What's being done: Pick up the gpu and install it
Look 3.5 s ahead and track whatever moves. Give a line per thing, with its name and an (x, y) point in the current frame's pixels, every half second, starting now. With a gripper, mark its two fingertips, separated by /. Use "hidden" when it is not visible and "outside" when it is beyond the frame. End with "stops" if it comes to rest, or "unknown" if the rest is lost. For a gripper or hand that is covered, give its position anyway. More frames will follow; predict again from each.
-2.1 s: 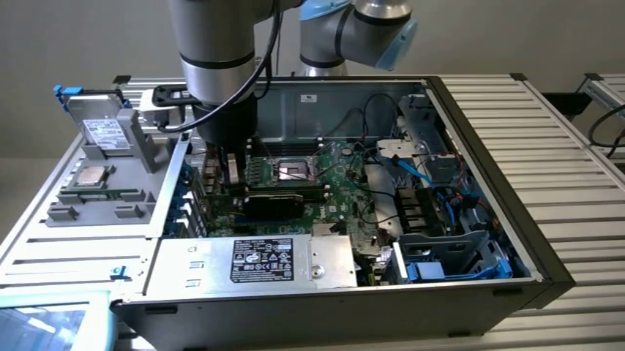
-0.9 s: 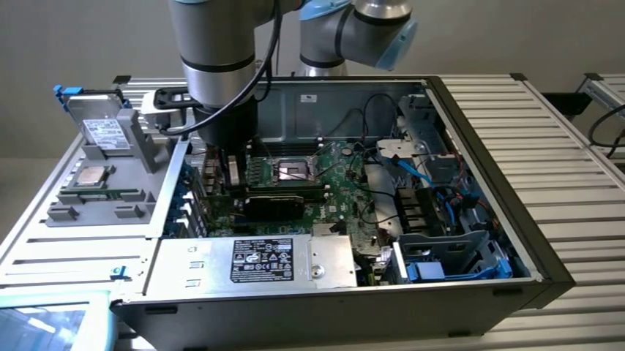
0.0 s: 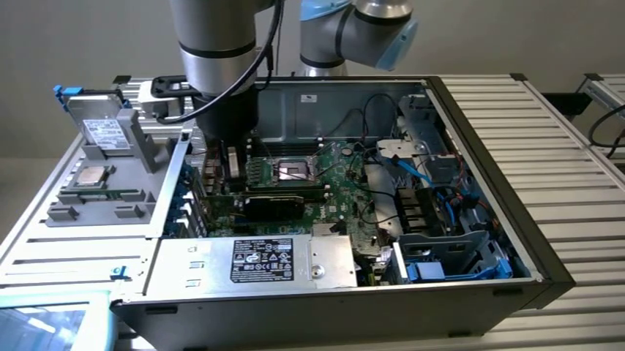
gripper: (237, 187)/(237, 188) (252, 187)/(252, 188) (267, 187)/(267, 188) (282, 187)/(282, 188) (286, 189)/(286, 190) (286, 193)/(286, 194) (286, 192)/(286, 193) (285, 184)/(285, 185)

